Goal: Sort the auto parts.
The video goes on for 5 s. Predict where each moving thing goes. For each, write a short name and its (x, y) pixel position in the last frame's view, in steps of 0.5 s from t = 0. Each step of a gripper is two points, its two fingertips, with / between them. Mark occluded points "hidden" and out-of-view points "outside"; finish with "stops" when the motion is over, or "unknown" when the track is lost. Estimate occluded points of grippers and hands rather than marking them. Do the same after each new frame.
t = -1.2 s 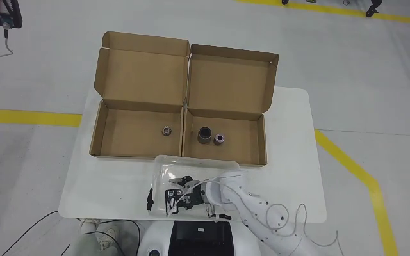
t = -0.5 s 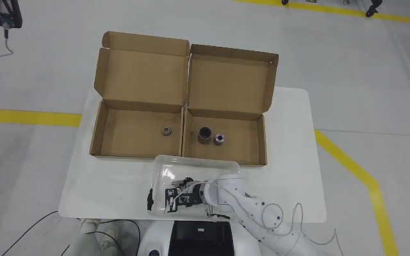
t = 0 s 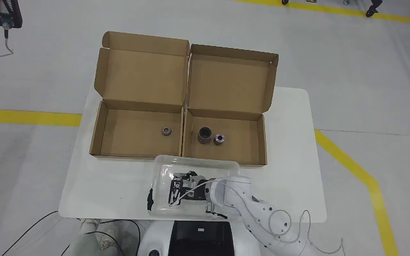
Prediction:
small metal roller bearing: (177, 182) (171, 169) (158, 151) (152, 139) (161, 136) (165, 132) (158, 127) hidden hidden hidden hidden
robot's right gripper: (175, 186)/(175, 181) (169, 177)/(171, 172) (157, 158)/(157, 152) (150, 149)/(151, 143) (162, 140)/(164, 134) (163, 140)/(165, 134) (151, 134)/(153, 129) (150, 141)/(151, 137) (151, 143)/(152, 138) (147, 143)/(152, 128) (142, 147)/(152, 111)

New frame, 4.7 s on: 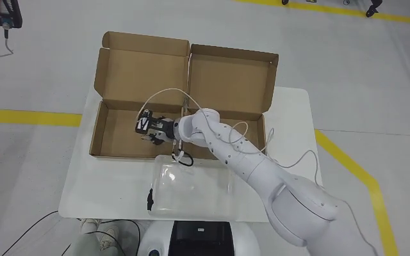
robot's right gripper: (142, 142)/(147, 122) (146, 147)/(157, 109) (169, 149)/(187, 111) (199, 153)/(224, 119) (205, 156)/(233, 123) (206, 155)/(234, 122) (237, 150)/(272, 126) (263, 160)/(305, 140) (272, 162)/(318, 146) stops

